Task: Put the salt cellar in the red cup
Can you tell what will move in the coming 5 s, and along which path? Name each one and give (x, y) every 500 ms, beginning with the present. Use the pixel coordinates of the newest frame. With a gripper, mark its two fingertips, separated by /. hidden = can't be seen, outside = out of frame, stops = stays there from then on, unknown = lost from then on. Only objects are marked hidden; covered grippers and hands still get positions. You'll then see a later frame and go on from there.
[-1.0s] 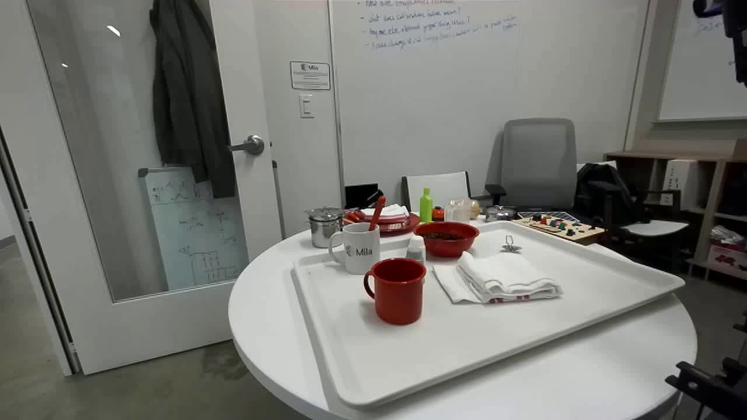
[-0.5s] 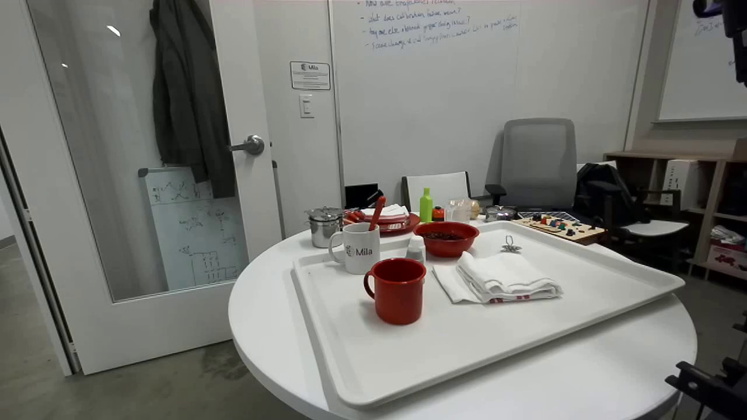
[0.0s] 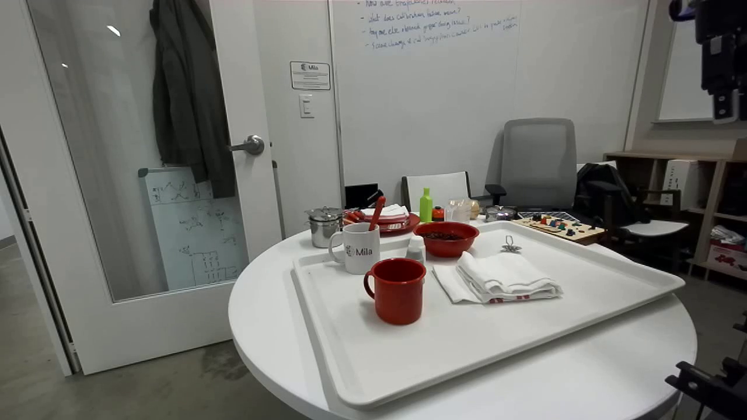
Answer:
gripper: outside/(725, 124) (663, 134)/(650, 141) (562, 127)/(554, 138) (534, 127)/(523, 138) (542, 160)/(520, 172) (500, 168)/(477, 180) (464, 181)/(441, 193) (446, 193)/(423, 205) (445, 220)/(423, 235) (441, 220)/(421, 237) (446, 231)/(427, 250)

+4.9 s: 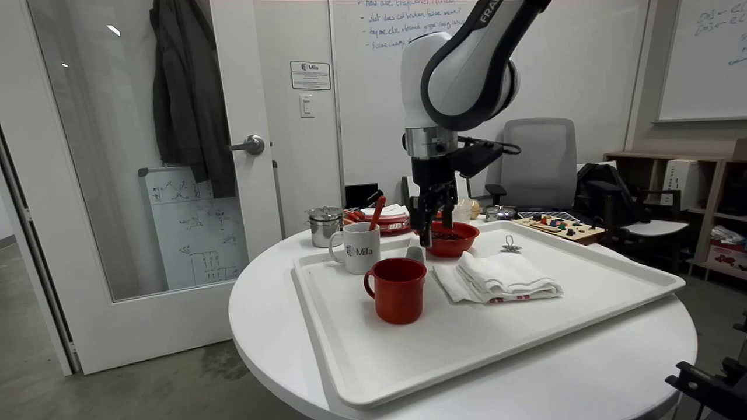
gray salt cellar: (414, 262) (414, 262) (414, 262) (414, 262) (419, 260) (427, 234) (437, 193) (442, 186) (436, 202) (413, 230) (404, 226)
gripper: (446, 229)/(426, 247) (425, 225)/(405, 243) (411, 234)/(391, 253) (419, 251)/(401, 269) (424, 254)/(415, 262) (432, 231)/(422, 238) (443, 185)/(433, 190) (446, 179)/(438, 184) (439, 198)/(433, 203) (412, 224)/(404, 233) (406, 218)/(398, 228)

